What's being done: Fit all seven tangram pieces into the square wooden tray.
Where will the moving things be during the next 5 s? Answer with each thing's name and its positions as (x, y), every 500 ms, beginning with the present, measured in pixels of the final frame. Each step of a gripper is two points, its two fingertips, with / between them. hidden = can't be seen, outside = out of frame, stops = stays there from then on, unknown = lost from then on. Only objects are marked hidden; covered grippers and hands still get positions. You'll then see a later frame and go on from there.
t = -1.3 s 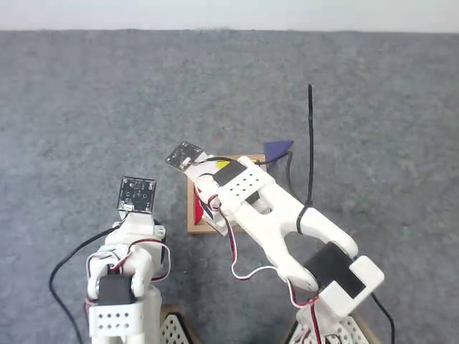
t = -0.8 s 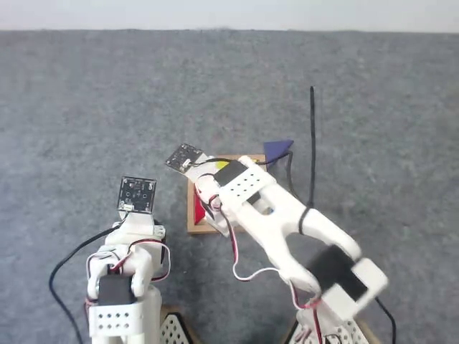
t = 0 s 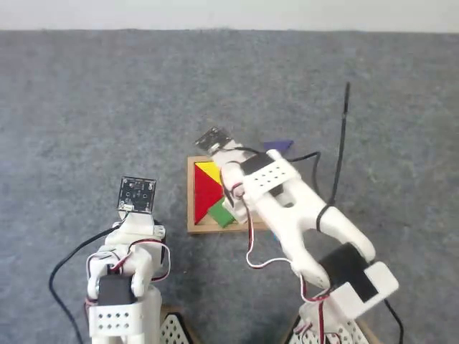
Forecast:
right gripper: (240, 209)/(253, 198) (234, 209)/(247, 199) (228, 210)/(241, 199) (230, 211)/(242, 201) (259, 215)/(273, 207) (275, 223)/(290, 213) (274, 230)/(290, 218) (276, 229)/(293, 219) (277, 227)/(293, 217) (276, 221)/(292, 212) (276, 215)/(291, 206)

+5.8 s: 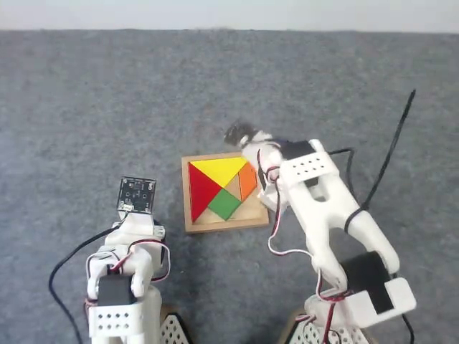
right gripper: (274, 208)/(289, 195) (278, 211)/(286, 194) (280, 214)/(284, 195) (279, 214)/(284, 196) (273, 207)/(285, 193) (283, 211)/(292, 195) (284, 215)/(292, 197) (281, 217)/(290, 201) (277, 217)/(290, 205) (275, 215)/(290, 206) (271, 216)/(284, 203)

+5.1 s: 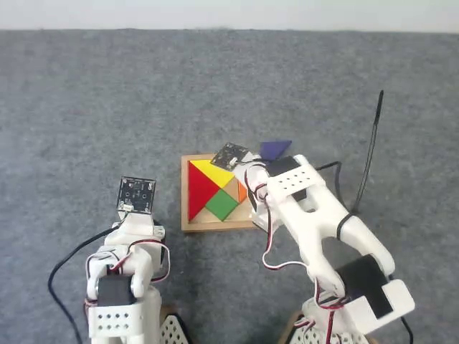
small blue triangle piece: hidden hidden hidden hidden (292, 214) (301, 221) (301, 221) (301, 221) (298, 222) (296, 228) (294, 235)
right gripper: (270, 216)/(283, 203) (270, 209)/(283, 197) (268, 203)/(280, 192) (276, 202)/(288, 192) (284, 204)/(296, 196) (290, 216)/(302, 210) (292, 216)/(304, 212) (294, 208)/(306, 206) (292, 209)/(304, 206) (290, 216)/(302, 213) (288, 221)/(301, 218)

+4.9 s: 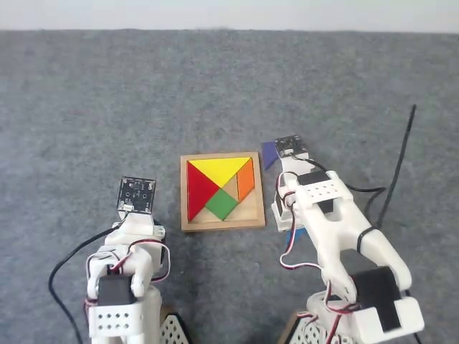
small blue triangle piece: (295, 233) (291, 244) (291, 244) hidden hidden (272, 211) hidden hidden (206, 216) stops
right gripper: (288, 221)/(301, 219) (288, 219)/(301, 215) (289, 236)/(305, 230) (277, 243)/(294, 239) (271, 229)/(287, 223) (264, 214)/(280, 207) (233, 212)/(244, 201) (205, 221)/(210, 205) (205, 222)/(208, 205) (220, 207)/(224, 192) (245, 182)/(253, 171)

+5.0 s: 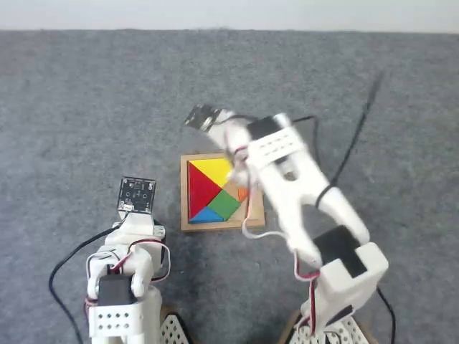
right gripper: (245, 182)/(253, 171) (234, 192)/(242, 182) (223, 201)/(230, 192) (223, 199)/(231, 191) (260, 158)/(274, 154) (264, 140)/(284, 147) (266, 146)/(285, 152) (267, 148)/(284, 153) (268, 149)/(285, 150) (265, 157)/(279, 150) (248, 204)/(247, 189)

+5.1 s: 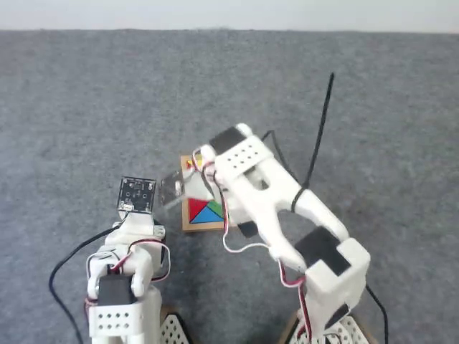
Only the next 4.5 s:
right gripper: (245, 214)/(240, 197) (244, 217)/(236, 201) (245, 204)/(234, 192) (243, 202)/(234, 191) (244, 196)/(235, 186) (249, 176)/(247, 167) (267, 178)/(275, 171) (312, 226)/(321, 222) (334, 247)/(342, 245) (346, 250)/(353, 249)

